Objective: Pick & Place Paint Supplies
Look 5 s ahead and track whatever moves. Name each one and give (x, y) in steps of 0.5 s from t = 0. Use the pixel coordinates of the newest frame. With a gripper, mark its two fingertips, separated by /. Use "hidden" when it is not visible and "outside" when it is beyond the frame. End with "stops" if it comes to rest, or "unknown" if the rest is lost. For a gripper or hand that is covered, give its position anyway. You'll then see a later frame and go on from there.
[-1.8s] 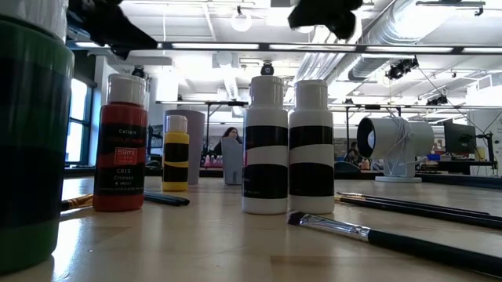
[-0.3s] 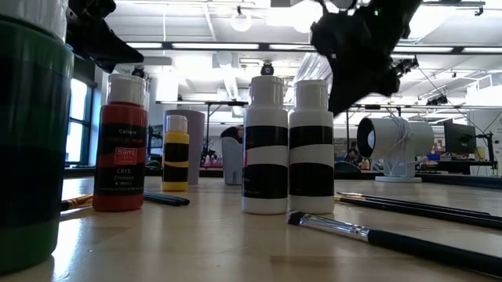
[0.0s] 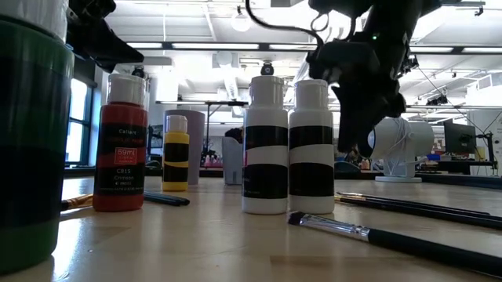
thin black paintbrush with silver ferrule: (413, 203) (413, 203) (413, 203) (413, 203) (413, 203) (413, 203) (420, 200) (424, 182) (377, 158) (348, 144) hidden
robot's left gripper: (143, 59)/(143, 59) (142, 61)/(142, 61) (142, 62)/(141, 62) (140, 65)/(140, 65) (140, 65)/(140, 65) (140, 65)/(139, 65) (140, 65)/(139, 65) (140, 66)/(139, 65) (140, 65)/(140, 65) (150, 51)/(149, 51) (180, 54)/(180, 53)
robot's right gripper: (342, 152)/(342, 152) (344, 153)/(344, 153) (337, 163)/(337, 163) (334, 186)/(343, 188) (335, 198)/(341, 198) (340, 204)/(343, 204) (347, 197)/(347, 197) (347, 169)/(347, 169) (327, 133)/(327, 133) (318, 92)/(318, 92) (305, 85)/(305, 85)

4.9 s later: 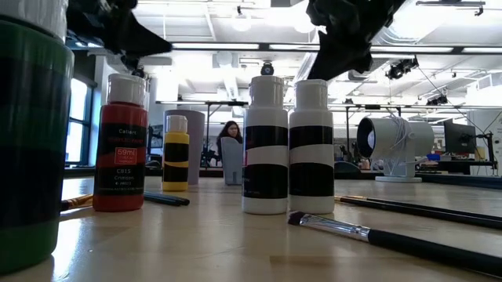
thin black paintbrush with gold ferrule: (424, 208) (424, 208) (426, 207) (428, 207) (430, 207) (430, 207) (430, 207) (430, 207) (431, 207) (433, 206) (435, 198)
robot's left gripper: (173, 49)/(173, 49) (197, 58)/(195, 49) (196, 59)/(194, 50) (193, 69)/(190, 60) (190, 76)/(187, 68) (187, 81)/(184, 74) stops
robot's right gripper: (308, 87)/(308, 87) (311, 88)/(311, 88) (357, 114)/(358, 114) (357, 150)/(357, 150) (354, 148)/(354, 148) (357, 175)/(357, 175) (360, 183)/(360, 183) (351, 181)/(362, 184) (353, 205)/(361, 205) (372, 207)/(373, 207) (376, 201)/(376, 201)

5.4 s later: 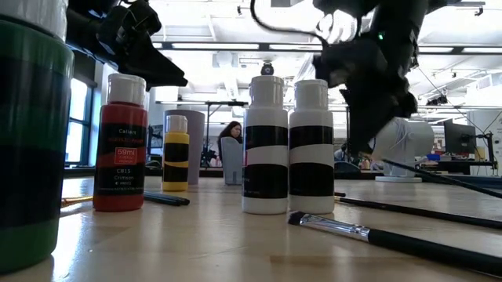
thin black paintbrush with gold ferrule: (439, 176) (370, 138) (325, 90) (300, 64) (291, 55) (292, 56) (293, 57) (293, 57) (289, 58) (285, 60) (233, 37)
robot's left gripper: (187, 83)/(183, 76) (187, 83)/(183, 76) (198, 55)/(196, 45) (216, 50)/(212, 34) (267, 53)/(268, 37) (300, 55)/(303, 39) (305, 53)/(307, 45) (307, 48)/(307, 47) (306, 48)/(307, 48) (296, 53)/(296, 52) (255, 43)/(255, 43)
robot's right gripper: (352, 152)/(352, 152) (329, 94)/(329, 94) (318, 42)/(318, 42) (299, 20)/(299, 20) (293, 7)/(293, 7) (293, 7)/(293, 7) (294, 8)/(294, 9) (294, 9)/(294, 9) (294, 8)/(294, 8) outside outside/(353, 4)

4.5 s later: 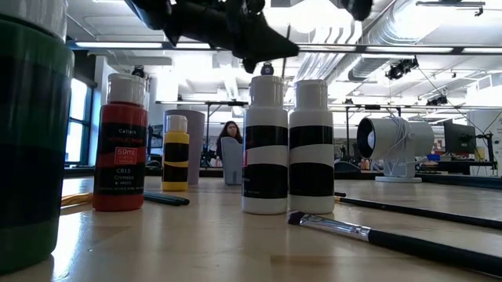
thin black paintbrush with gold ferrule: (285, 60) (233, 37) (180, 14) (172, 43) (167, 67) (179, 84) (183, 97) (182, 107) hidden hidden hidden
robot's left gripper: (296, 53)/(296, 52) (255, 43)/(255, 43) outside (183, 33)/(183, 33) (178, 65)/(178, 65) (191, 80)/(191, 80) (194, 92)/(194, 92) (191, 97)/(195, 93) (201, 72)/(207, 65) (215, 38)/(215, 23) (214, 54)/(214, 40)
robot's right gripper: outside outside/(353, 4) (355, 10)/(355, 14) (352, 16)/(352, 19) (337, 21)/(337, 24) (320, 25)/(321, 29) stops

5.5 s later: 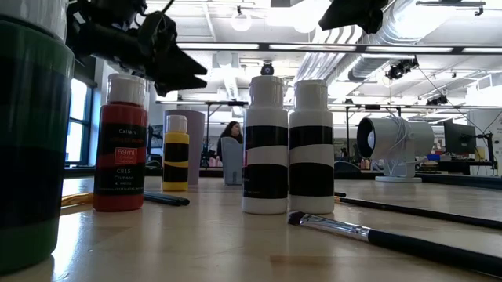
robot's left gripper: (206, 86)/(206, 74) (200, 98)/(200, 88) (200, 98)/(200, 88) (200, 98)/(200, 88) (200, 98)/(200, 88) (200, 98)/(200, 88) (200, 98)/(200, 88) (200, 98)/(200, 88) (201, 97)/(201, 86) stops

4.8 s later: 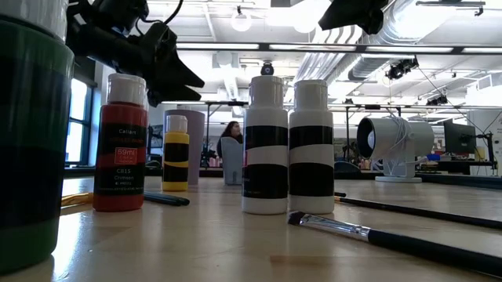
robot's left gripper: (201, 98)/(204, 86) (203, 94)/(206, 82) (177, 79)/(179, 70) (160, 55)/(150, 39) (145, 53)/(132, 39) (147, 72)/(134, 63) (139, 50)/(116, 34) outside outside outside outside

